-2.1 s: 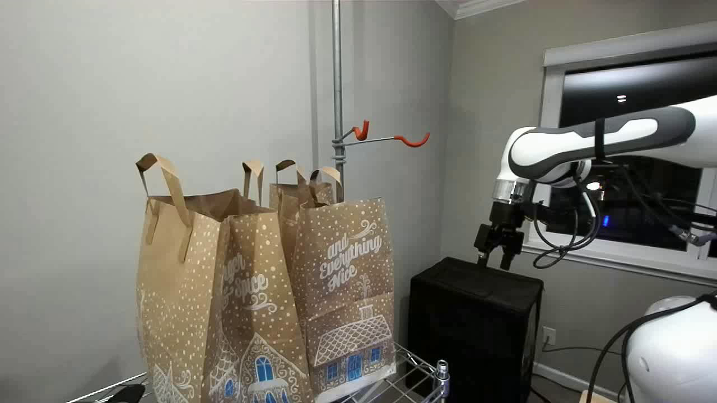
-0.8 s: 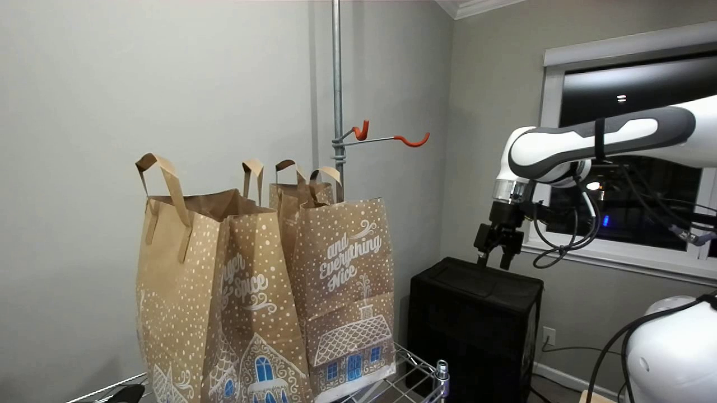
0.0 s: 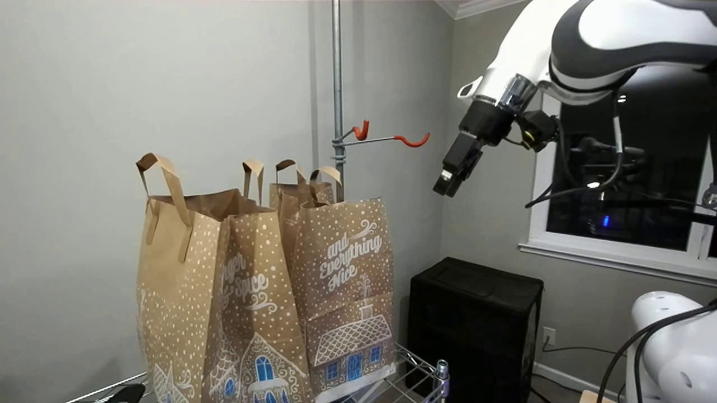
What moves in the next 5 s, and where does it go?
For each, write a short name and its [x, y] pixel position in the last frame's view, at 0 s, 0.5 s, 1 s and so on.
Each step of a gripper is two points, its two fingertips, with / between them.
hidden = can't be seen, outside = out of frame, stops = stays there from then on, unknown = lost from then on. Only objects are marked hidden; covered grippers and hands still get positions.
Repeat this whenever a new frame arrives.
gripper: [448, 196]/[438, 194] [379, 171]/[363, 167] [344, 170]/[319, 166] [337, 168]/[306, 157] [335, 174]/[300, 158] [320, 179]/[281, 160] [321, 179]/[290, 170] [317, 170]/[305, 166] [316, 174]/[315, 173] [324, 180]/[307, 176] [331, 168]/[296, 159]

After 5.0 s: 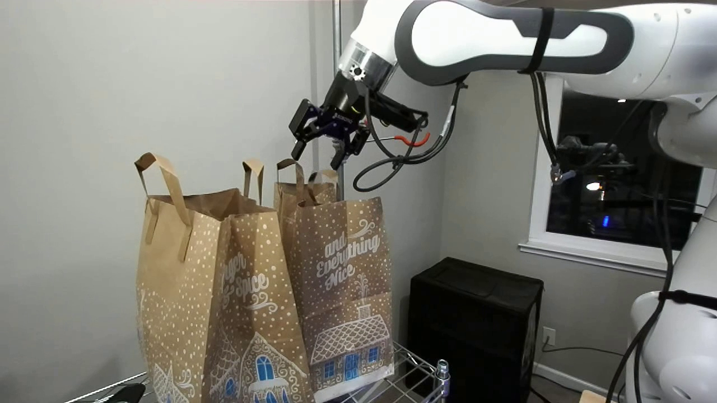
gripper: [331, 168]/[296, 159] [347, 166]/[309, 164] [353, 171]/[317, 168] [330, 170]/[295, 154] [324, 184]/[290, 163] [318, 183]/[283, 159] [308, 179]/[272, 150] [305, 183]/[268, 156] [295, 183]/[260, 156] [281, 177]/[244, 146] [276, 199]/[237, 175]

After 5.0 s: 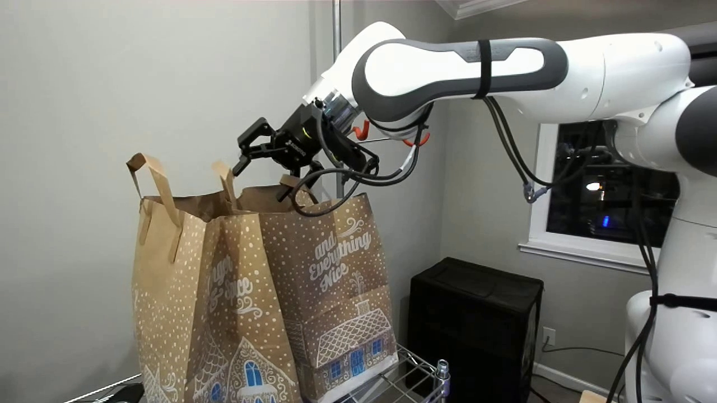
brown paper bag printed 'Sugar & Spice': [208, 315] [208, 315] [203, 316] [201, 316] [201, 316] [196, 317] stops
gripper: [276, 199]/[237, 175] [270, 193]/[230, 168] [265, 187]/[224, 159] [263, 195]/[220, 171] [269, 202]/[226, 186] [267, 197]/[223, 177] [285, 164]/[259, 148] [299, 153]/[292, 149] [309, 166]/[289, 156] [309, 159]/[270, 141] [291, 171]/[249, 162]

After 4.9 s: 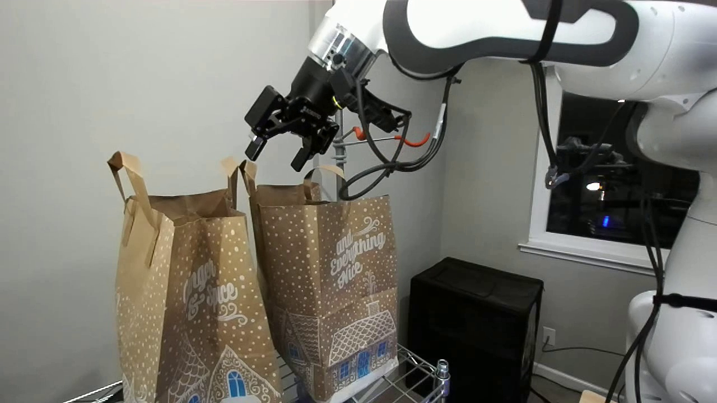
brown paper bag printed 'and Everything Nice': [326, 285] [326, 285] [328, 285] [330, 285] [332, 285] [333, 285] [332, 285] [332, 281] [334, 274] [363, 246] [397, 216]
gripper: [294, 168]/[252, 157] [276, 179]/[232, 176] [295, 168]/[255, 172] [323, 163]/[286, 173] [338, 157]/[304, 173] [347, 162]/[314, 178] [339, 186]/[319, 192] [327, 189]/[325, 190] [326, 176]/[324, 177] [335, 135]/[333, 135] [387, 105]/[385, 105]

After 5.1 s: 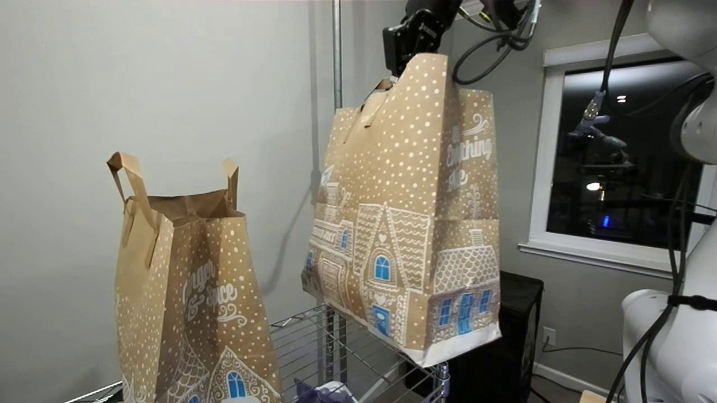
brown paper bag printed 'and Everything Nice': [401, 212] [453, 201] [457, 202] [472, 207] [472, 204] [490, 199] [495, 194] [485, 187] [470, 185] [461, 185] [453, 185]
gripper: [395, 103]/[393, 103] [435, 100]/[434, 99] [448, 111]/[447, 111] [458, 122]/[457, 121] [468, 125]/[466, 124] [481, 126]/[479, 125] [484, 129]/[482, 128] [482, 124]/[480, 123] [476, 127]/[475, 126] [464, 133]/[463, 132] [451, 128]/[450, 127]

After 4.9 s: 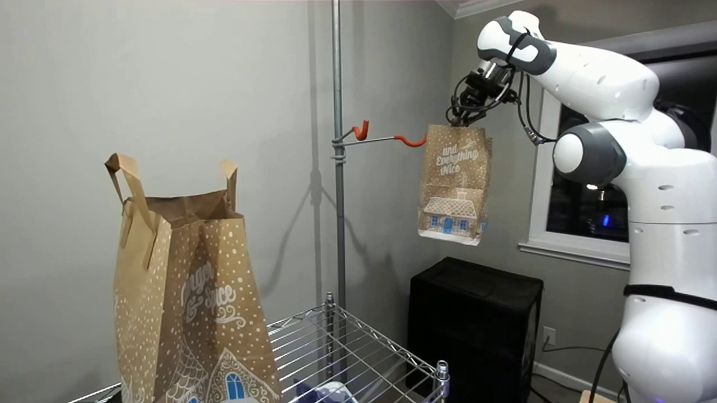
brown paper bag printed 'and Everything Nice': [455, 185] [447, 184] [442, 185] [439, 189] [440, 189] [446, 185] [448, 184] [445, 187] [445, 188] [438, 189] [437, 188]
gripper: [455, 129]/[453, 129] [444, 127]/[443, 126] [437, 131]/[436, 131] [435, 135]/[434, 135] [436, 136]/[435, 136] [445, 127]/[444, 126] [446, 131]/[445, 130] [443, 134]/[442, 133] [438, 134]/[437, 134] [432, 133]/[431, 133] [429, 130]/[428, 130]

